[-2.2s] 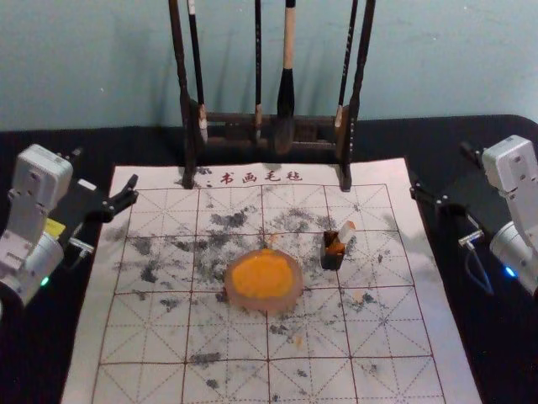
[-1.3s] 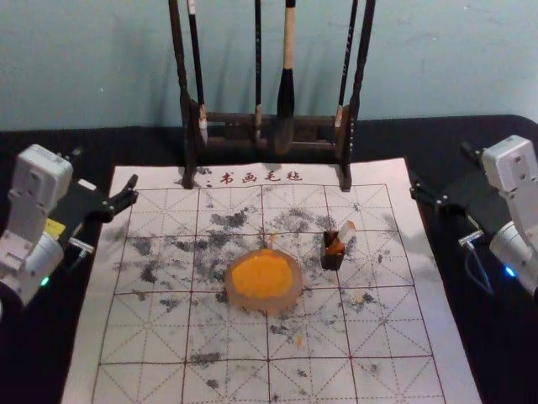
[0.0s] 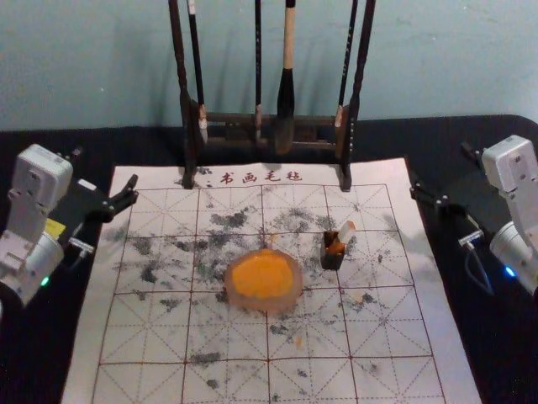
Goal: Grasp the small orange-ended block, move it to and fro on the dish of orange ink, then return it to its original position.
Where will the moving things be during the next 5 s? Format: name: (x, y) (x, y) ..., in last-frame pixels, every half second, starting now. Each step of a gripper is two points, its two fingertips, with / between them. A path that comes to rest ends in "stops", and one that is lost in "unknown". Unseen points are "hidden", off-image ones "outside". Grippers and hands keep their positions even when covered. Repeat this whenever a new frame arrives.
robot's right gripper: (413, 172)/(462, 144) (404, 185)/(452, 158) (363, 229)/(407, 207) (333, 232)/(376, 220) (319, 227)/(362, 218) (316, 228)/(358, 219) (316, 228)/(358, 219) (316, 228)/(358, 219) (322, 226)/(351, 220) (333, 224)/(343, 222) (335, 224)/(342, 223)

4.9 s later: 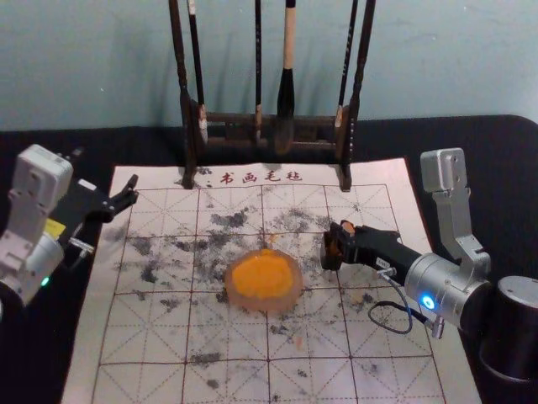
small orange-ended block: (340, 241) (338, 237) (337, 220) (338, 199) (305, 199) (288, 215) (272, 231) (260, 242) (259, 246) (261, 248) (264, 250)
robot's right gripper: (335, 224)/(342, 223) (334, 223)/(340, 221) (332, 205)/(339, 202) (332, 179)/(338, 175) (295, 183)/(301, 177) (269, 215)/(274, 209) (255, 226)/(259, 220) (244, 227)/(248, 221) (243, 231)/(247, 224) (245, 234)/(249, 228) (249, 235)/(253, 228)

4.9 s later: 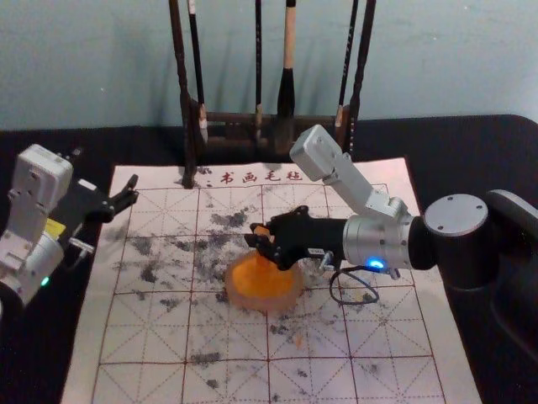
small orange-ended block: (263, 249) (266, 255) (269, 262) (264, 266) (255, 268) (251, 258) (261, 252) (269, 254) (271, 261) (263, 269) (258, 267)
robot's right gripper: (248, 234)/(252, 228) (256, 238)/(259, 232) (258, 245)/(261, 239) (248, 255)/(251, 248) (238, 254)/(241, 248) (235, 244)/(239, 238) (246, 237)/(250, 231) (255, 239)/(259, 233) (258, 245)/(262, 239) (247, 257)/(251, 250) (235, 253)/(239, 246)

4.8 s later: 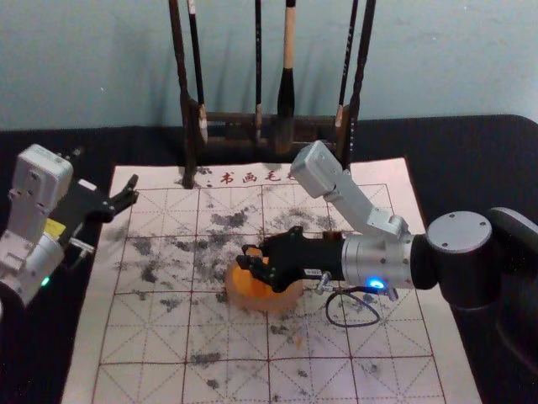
small orange-ended block: (256, 270) (260, 263) (264, 255) (267, 250) (272, 255) (277, 260) (266, 268) (255, 264) (254, 254) (260, 248) (269, 239)
robot's right gripper: (239, 256)/(243, 250) (235, 245)/(239, 239) (243, 236)/(247, 230) (253, 233)/(257, 227) (262, 236)/(266, 231) (262, 244)/(266, 238) (249, 254)/(253, 248) (237, 248)/(241, 242) (237, 240)/(241, 234) (246, 232)/(250, 227) (251, 225)/(255, 220)

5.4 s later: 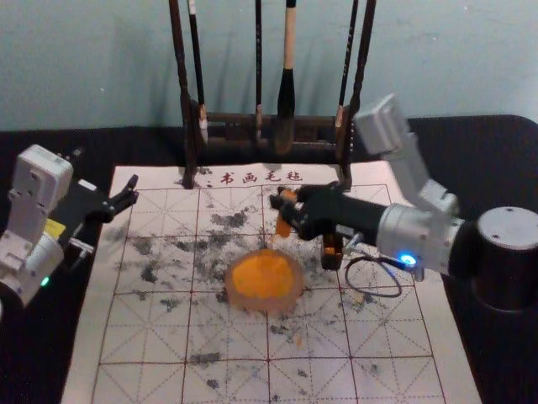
small orange-ended block: (286, 213) (333, 199) (340, 213) (342, 224) (342, 229) (341, 231) (340, 233) (338, 237) stops
robot's right gripper: (275, 193)/(280, 188) (325, 178)/(332, 174) (334, 191)/(341, 188) (335, 202)/(342, 198) (334, 209)/(341, 206) (334, 212)/(340, 209) (333, 212)/(339, 209) (331, 215)/(338, 212) (330, 221)/(336, 218) (330, 220)/(336, 217) (321, 223)/(342, 212)

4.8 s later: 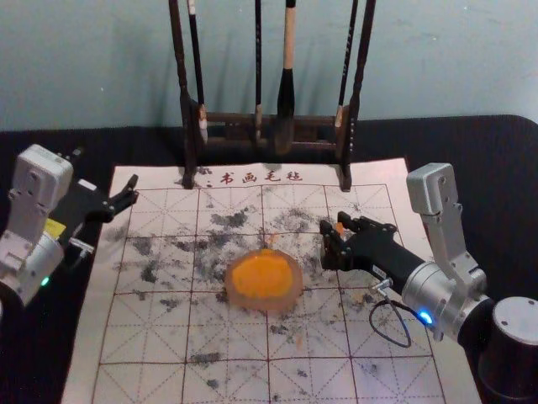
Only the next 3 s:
robot's right gripper: (325, 221)/(339, 214) (315, 226)/(348, 209) (316, 199)/(362, 178) (367, 187)/(417, 166) (369, 197)/(417, 177) stops

